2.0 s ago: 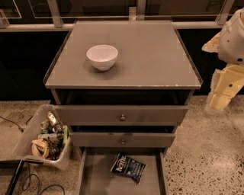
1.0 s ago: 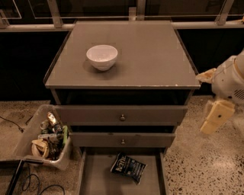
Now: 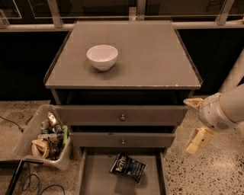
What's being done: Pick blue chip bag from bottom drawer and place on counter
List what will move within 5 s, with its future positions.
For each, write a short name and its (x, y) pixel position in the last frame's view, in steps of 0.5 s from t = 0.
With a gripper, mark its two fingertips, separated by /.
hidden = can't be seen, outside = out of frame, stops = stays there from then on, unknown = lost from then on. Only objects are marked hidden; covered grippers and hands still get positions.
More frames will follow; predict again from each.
robot gripper: (184, 101)/(187, 153) (171, 115)/(174, 159) (164, 127)/(163, 168) (160, 133)/(161, 175) (158, 136)/(159, 179) (157, 138)/(155, 178) (156, 139)/(152, 177) (155, 143)/(150, 179) (154, 147)/(147, 181) (152, 150)/(144, 182) (147, 154)/(138, 185)

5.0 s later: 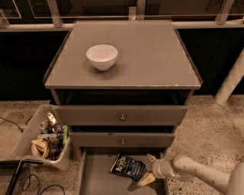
blue chip bag: (128, 168) (128, 168) (128, 168) (128, 168) (128, 167) (127, 168) (127, 170) (129, 170) (132, 171) (137, 171) (143, 169)
robot gripper: (147, 154)/(138, 185) (146, 158)/(135, 186) (145, 160)/(132, 187) (142, 160)/(129, 187) (141, 161)/(127, 187) (140, 162)/(128, 182) (137, 164)/(128, 178) (138, 165)/(130, 177) (140, 166)/(133, 177) (145, 165)/(138, 177) (151, 164)/(146, 176)

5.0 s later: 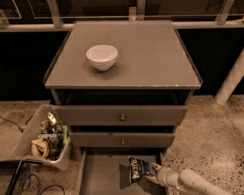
blue chip bag: (143, 169) (148, 165) (155, 158) (162, 160) (160, 160) (150, 157) (144, 154) (148, 144) (152, 136) (154, 127) (150, 113)
robot gripper: (151, 164)/(146, 176) (156, 159)/(151, 172) (165, 151)/(160, 165) (173, 153)/(167, 167) (170, 152)/(165, 167) (161, 148)/(157, 164) (154, 142)/(152, 160) (160, 132)/(158, 151) (163, 123)/(162, 143) (167, 114)/(165, 135) (162, 98)/(162, 120)

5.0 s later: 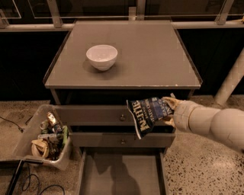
blue chip bag: (150, 113) (147, 90) (145, 82) (144, 81) (141, 71) (143, 58) (153, 44) (157, 45) (149, 58) (149, 58) (145, 58)
robot gripper: (162, 98)/(162, 120) (160, 72)/(160, 96) (159, 64)/(159, 88) (157, 64)/(156, 87) (155, 56)/(151, 78) (158, 43)/(152, 65) (169, 32)/(162, 52) (173, 37)/(163, 54) (163, 50)/(154, 66) (163, 50)/(154, 66) (159, 45)/(149, 62)

